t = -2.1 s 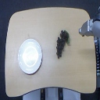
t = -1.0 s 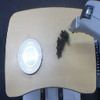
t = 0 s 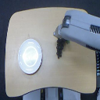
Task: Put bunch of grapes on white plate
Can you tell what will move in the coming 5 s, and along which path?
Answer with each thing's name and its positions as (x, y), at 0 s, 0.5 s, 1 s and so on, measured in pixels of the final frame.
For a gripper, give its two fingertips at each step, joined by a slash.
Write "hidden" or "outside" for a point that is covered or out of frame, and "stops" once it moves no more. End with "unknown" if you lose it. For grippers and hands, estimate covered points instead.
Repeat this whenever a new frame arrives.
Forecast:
bunch of dark grapes: (62, 42) (62, 42) (63, 42) (62, 43) (62, 43) (61, 43) (61, 42) (61, 39) (57, 35) (51, 32) (42, 38)
grey robot gripper: (58, 38)/(70, 39) (57, 38)/(69, 39) (58, 38)/(69, 39) (58, 39)/(68, 40) (59, 39)/(67, 40) (59, 39)/(65, 39) (60, 37)/(64, 38) (61, 35)/(64, 35) (56, 31)/(60, 31) (50, 28)/(54, 28) (39, 34)/(43, 34)

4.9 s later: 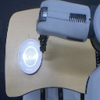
bunch of dark grapes: (44, 36) (32, 46) (29, 53) (30, 55) (31, 56) (31, 57) (31, 57) stops
grey robot gripper: (42, 32)/(46, 32) (30, 42)/(34, 42) (27, 49)/(31, 49) (28, 51)/(32, 51) (29, 52)/(33, 52) (30, 52)/(33, 52) (29, 52)/(36, 53) (27, 52)/(37, 53) (26, 51)/(38, 52) (24, 47)/(37, 48) (27, 38)/(40, 39)

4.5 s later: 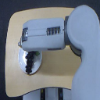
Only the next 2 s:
grey robot gripper: (24, 47)/(37, 48) (27, 38)/(40, 39) (30, 30)/(43, 31) (47, 25)/(61, 26) (66, 20)/(80, 21)

